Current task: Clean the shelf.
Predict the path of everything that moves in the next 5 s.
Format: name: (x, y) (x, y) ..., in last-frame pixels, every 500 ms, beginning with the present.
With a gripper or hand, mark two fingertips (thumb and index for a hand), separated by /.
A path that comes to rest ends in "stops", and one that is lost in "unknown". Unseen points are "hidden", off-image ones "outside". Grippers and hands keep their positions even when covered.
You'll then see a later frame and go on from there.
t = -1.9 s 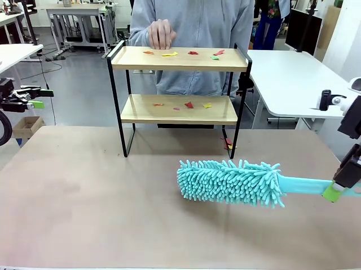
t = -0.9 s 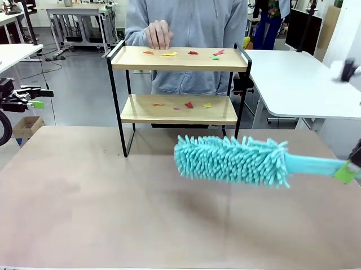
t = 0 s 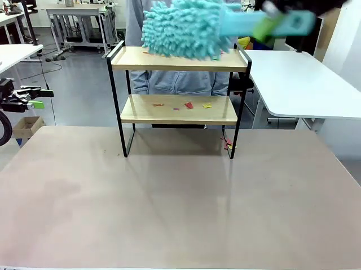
turquoise microfiber duster: (217, 27) (186, 14) (188, 12) (152, 16) (135, 25) (130, 38) (133, 47) (148, 48) (162, 49) (206, 50) (232, 50)
orange paper scrap: (148, 53) (148, 53) (148, 53) (148, 53) (148, 53) hidden hidden hidden hidden hidden (230, 111)
long yellow paper scrap: hidden (170, 54) (170, 54) (170, 54) (170, 54) (170, 54) (170, 54) hidden hidden hidden (256, 138)
dark red paper scrap: hidden (193, 53) (193, 53) (193, 53) (193, 53) (193, 53) (193, 53) hidden hidden hidden (254, 133)
green paper scrap: (214, 57) (214, 57) (214, 57) (214, 57) (214, 57) (214, 57) (214, 57) (214, 57) (214, 57) hidden (213, 120)
long pinkish-red paper scrap: (219, 53) (219, 53) (219, 53) (219, 53) (219, 53) (219, 53) (219, 53) (219, 53) (219, 53) hidden (226, 96)
robot's right gripper: (261, 40)/(255, 37) (222, 26)/(216, 23) (213, 21)/(207, 18) (146, 15)/(139, 12) (131, 38)/(125, 36) (121, 53)/(115, 52) (125, 63)/(119, 62) (131, 67)/(126, 66) (160, 75)/(155, 74) (204, 76)/(199, 74) (243, 84)/(238, 83)

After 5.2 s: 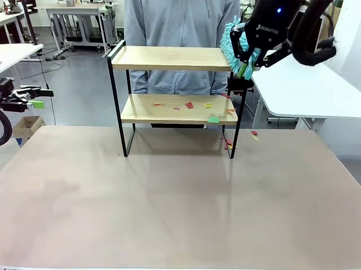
turquoise microfiber duster: (240, 49) (239, 49) (222, 18) (174, 52) (186, 132) (216, 166) (228, 181) (228, 182) stops
long yellow paper scrap: (256, 138) (270, 146) stops
green paper scrap: (213, 120) (204, 162) (204, 162) (204, 162) (204, 162) hidden hidden hidden (204, 162) stops
robot's right gripper: (246, 79)/(241, 77) (243, 75)/(238, 74) (247, 32)/(242, 30) (225, 76)/(222, 75) (249, 135)/(247, 138) (280, 192)/(280, 195) (293, 195)/(292, 198) stops

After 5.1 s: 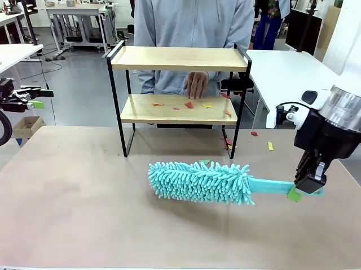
turquoise microfiber duster: (228, 184) (225, 174) (222, 165) (202, 135) (185, 119) (171, 112) (147, 105) (142, 100) (139, 99) (137, 101) (135, 103)
hand on the right: (185, 88)/(188, 96) (187, 84)/(189, 93) (189, 81)/(190, 89) (208, 74)/(210, 79) outside outside outside outside outside outside outside
robot's right gripper: (291, 197)/(291, 200) (291, 197)/(291, 200) (286, 187)/(284, 190) (243, 149)/(239, 150) (215, 133)/(211, 134) (210, 135)/(206, 135) (164, 126)/(159, 126) (150, 121)/(145, 121) (138, 122)/(133, 122) (135, 125)/(130, 125) (130, 131)/(125, 131)

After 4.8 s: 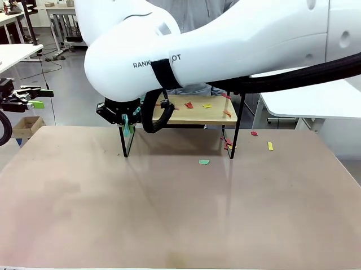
turquoise microfiber duster: (135, 103) (135, 103) (151, 107) (179, 111) (201, 111) (223, 110) (230, 105) (219, 96) (193, 99) (191, 135) (227, 174)
orange paper scrap: (227, 114) (227, 114) (227, 114) (227, 118) (226, 130) (224, 141) (224, 146) (224, 146) (224, 146) hidden (224, 146)
long pinkish-red paper scrap: (226, 96) (226, 96) (226, 96) (226, 96) hidden hidden hidden hidden (237, 134) hidden (237, 134)
thin orange paper scrap: (158, 105) (158, 105) hidden hidden hidden (232, 151) stops
small purple paper scrap: (177, 109) (177, 109) hidden hidden hidden (225, 157) (225, 157) (225, 157) (225, 157) (225, 157) hidden
triangular red paper scrap: (189, 105) (189, 105) (189, 105) (197, 111) (217, 126) (236, 140) (244, 146) stops
short yellow paper scrap: (207, 106) (207, 106) (207, 106) (209, 111) (215, 123) (220, 136) (222, 141) (222, 141) (222, 141) hidden (222, 141)
robot's right gripper: (131, 131)/(127, 131) (131, 131)/(126, 131) (148, 134)/(143, 133) (185, 146)/(180, 145) (219, 146)/(215, 145) (233, 148)/(229, 146) (230, 141)/(226, 139) (222, 120)/(217, 119) (213, 123)/(210, 122) (235, 158)/(233, 159) (291, 188)/(290, 190)

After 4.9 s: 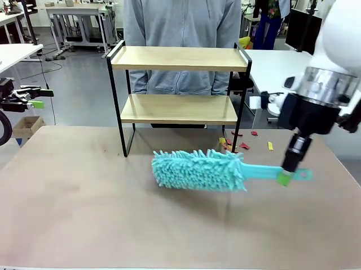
turquoise microfiber duster: (223, 172) (243, 183) (259, 193) (259, 193) (254, 175) (241, 139) (226, 130) (211, 121) stops
robot's left gripper: (45, 106)/(54, 94) (45, 106)/(54, 94) (45, 106)/(54, 94) (45, 106)/(54, 94) (50, 104)/(58, 91) (75, 118)/(79, 102) (89, 127)/(90, 107) (105, 131)/(108, 112) (106, 132)/(108, 113) (132, 136)/(136, 117) (150, 131)/(151, 114)
robot's right gripper: (282, 183)/(281, 185) (327, 201)/(327, 204) (328, 203)/(328, 205) (328, 203)/(328, 206) (315, 184)/(315, 186) (301, 154)/(301, 157) (289, 139)/(290, 142) (267, 131)/(268, 133) stops

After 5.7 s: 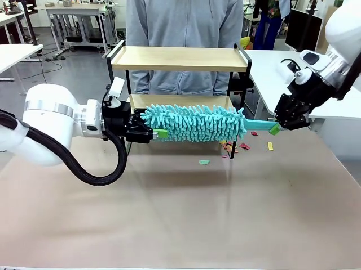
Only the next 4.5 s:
turquoise microfiber duster: (210, 123) (211, 123) (212, 124) (212, 124) (211, 126) (211, 126) (211, 126) (207, 99) (152, 59) (84, 18)
robot's left gripper: (170, 135)/(171, 119) (176, 132)/(176, 120) (178, 128)/(178, 124) (178, 127)/(178, 124) (177, 129)/(177, 125) (178, 129)/(178, 125) (178, 129)/(178, 125) (173, 110)/(173, 107) (144, 19)/(144, 18) outside
robot's right gripper: (268, 131)/(270, 134) (269, 131)/(270, 134) (269, 132)/(270, 134) (269, 132)/(271, 135) (270, 122)/(279, 137) (301, 83)/(308, 98) (343, 66)/(348, 80) stops

